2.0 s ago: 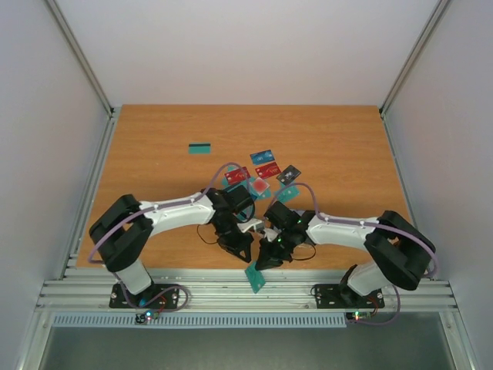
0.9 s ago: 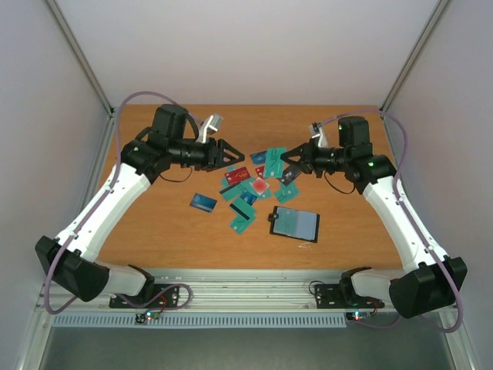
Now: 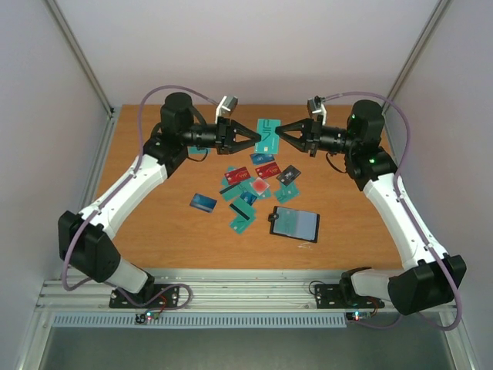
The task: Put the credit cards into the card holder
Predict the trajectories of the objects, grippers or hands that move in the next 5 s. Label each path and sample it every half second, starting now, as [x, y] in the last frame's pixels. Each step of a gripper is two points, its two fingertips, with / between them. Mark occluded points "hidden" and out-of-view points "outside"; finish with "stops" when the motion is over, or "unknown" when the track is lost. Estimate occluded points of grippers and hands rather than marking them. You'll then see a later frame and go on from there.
teal credit card: [267, 136] [267, 138] [273, 140] [273, 139] [271, 142] [274, 149] [302, 198] [308, 226] [299, 225] [286, 217] [285, 218]
black card holder: [295, 224] [295, 224] [295, 224] [295, 224] [295, 224] [295, 224] [295, 224] [295, 224] [292, 224] [280, 219] [281, 219]
robot's left gripper: [259, 140]/[260, 138] [268, 140]/[268, 140] [272, 142]/[272, 142] [273, 140]/[273, 140] [271, 143]/[271, 143] [274, 151]/[274, 150] [274, 177]/[279, 173] [276, 202]/[281, 201] [272, 204]/[276, 204] [254, 213]/[258, 213] [254, 212]/[257, 212]
robot's right gripper: [276, 132]/[276, 132] [275, 134]/[275, 134] [273, 138]/[275, 139] [276, 145]/[276, 145] [276, 145]/[276, 145] [278, 152]/[278, 152] [303, 199]/[303, 199] [309, 227]/[309, 227] [302, 225]/[302, 225] [288, 217]/[288, 217] [288, 215]/[288, 215]

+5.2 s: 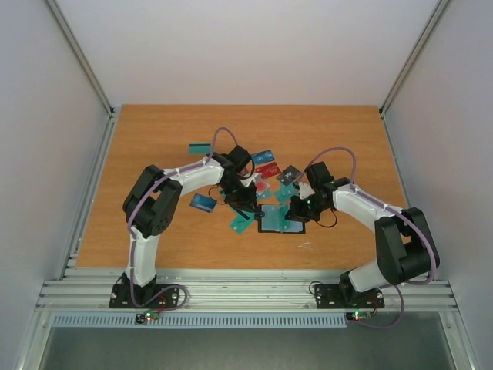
teal credit card: [285, 218] [286, 218] [286, 219] [286, 219] [285, 219] [282, 217] [279, 216] [277, 217] [274, 217] [271, 218] [270, 219]
robot's right gripper: [286, 218]/[286, 218] [287, 218]/[287, 218] [288, 219]/[288, 219] [287, 219]/[287, 219] [286, 219]/[286, 219] [285, 217]/[285, 217] [282, 215]/[282, 215] [281, 216]/[281, 216] [279, 217]/[279, 217] [275, 218]/[275, 218] [272, 219]/[272, 220]

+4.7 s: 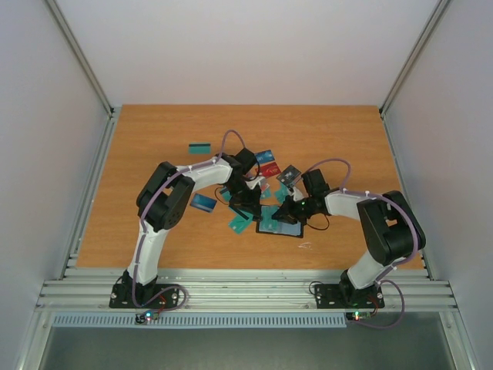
robot's left gripper: [259, 214]/[260, 215] [259, 216]/[260, 216] [260, 219]/[262, 219] [257, 223]/[258, 223] [258, 218]/[260, 218] [263, 231]/[265, 232] [261, 234]/[263, 235] [261, 234]/[263, 235] [261, 234]/[263, 235] [262, 234]/[263, 234] [262, 229]/[264, 230]
robot's right gripper: [273, 219]/[273, 219] [271, 221]/[273, 222] [272, 225]/[281, 226] [287, 227]/[298, 226] [304, 223]/[321, 224] [295, 226]/[310, 231] [291, 226]/[303, 231] [290, 220]/[301, 224] [289, 214]/[298, 219] [281, 208]/[290, 213] [272, 208]/[280, 214]

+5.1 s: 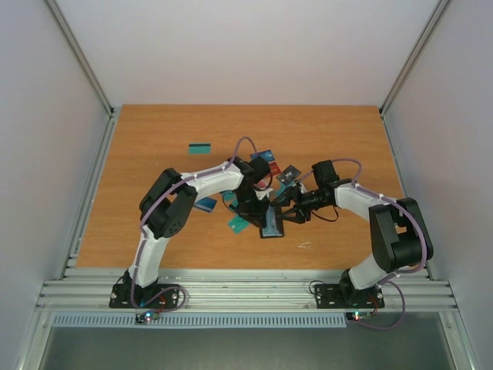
teal card with black stripe: [242, 209] [242, 209] [242, 209] [242, 209] hidden hidden hidden hidden [230, 207] stops
robot's left gripper: [262, 226]/[264, 226] [260, 214]/[264, 215] [246, 222]/[255, 227] [253, 223]/[259, 227] [257, 223]/[261, 226] [258, 221]/[258, 221] [254, 219]/[255, 219] [245, 213]/[249, 211] [248, 204]/[255, 204] [256, 200]/[262, 201] [260, 205]/[265, 206]
robot's right gripper: [271, 208]/[279, 214] [268, 206]/[276, 212] [267, 210]/[272, 213] [267, 214]/[270, 216] [268, 217]/[271, 219] [269, 224]/[272, 225] [269, 227]/[272, 228] [270, 223]/[274, 225] [272, 211]/[277, 213] [283, 224]/[289, 226] [281, 217]/[286, 218]

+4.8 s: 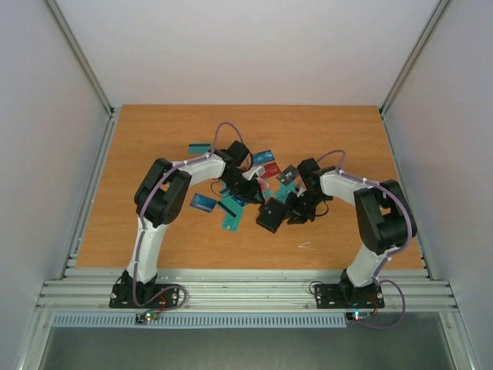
robot's left gripper: [258, 202]/[264, 203] [255, 219]/[262, 219] [259, 205]/[266, 207] [263, 207]/[266, 207] [261, 208]/[263, 208] stops
robot's right gripper: [282, 221]/[287, 222] [283, 217]/[288, 217] [283, 215]/[287, 215] [274, 216]/[278, 216] [266, 218]/[269, 217] [263, 218]/[265, 217] [263, 220]/[263, 220] [264, 214]/[264, 214] stops

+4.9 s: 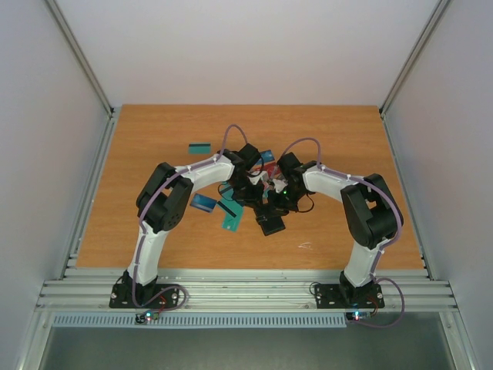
robot's left gripper: [260, 209]/[262, 209] [260, 209]/[262, 209] [260, 209]/[262, 209] [260, 209]/[262, 209] [260, 209]/[262, 209] [260, 209]/[263, 209] [250, 178]/[266, 181] [173, 153]/[203, 155] [143, 179]/[172, 179] [154, 179]/[179, 180] [150, 172]/[176, 172]
robot's right gripper: [266, 217]/[266, 217] [267, 217]/[267, 217] [267, 218]/[267, 218] [268, 217]/[268, 217] [269, 217]/[269, 217] [270, 218]/[270, 218] [264, 193]/[283, 184] [299, 156]/[328, 139] [312, 179]/[340, 164] [318, 184]/[343, 174] [320, 176]/[345, 167]

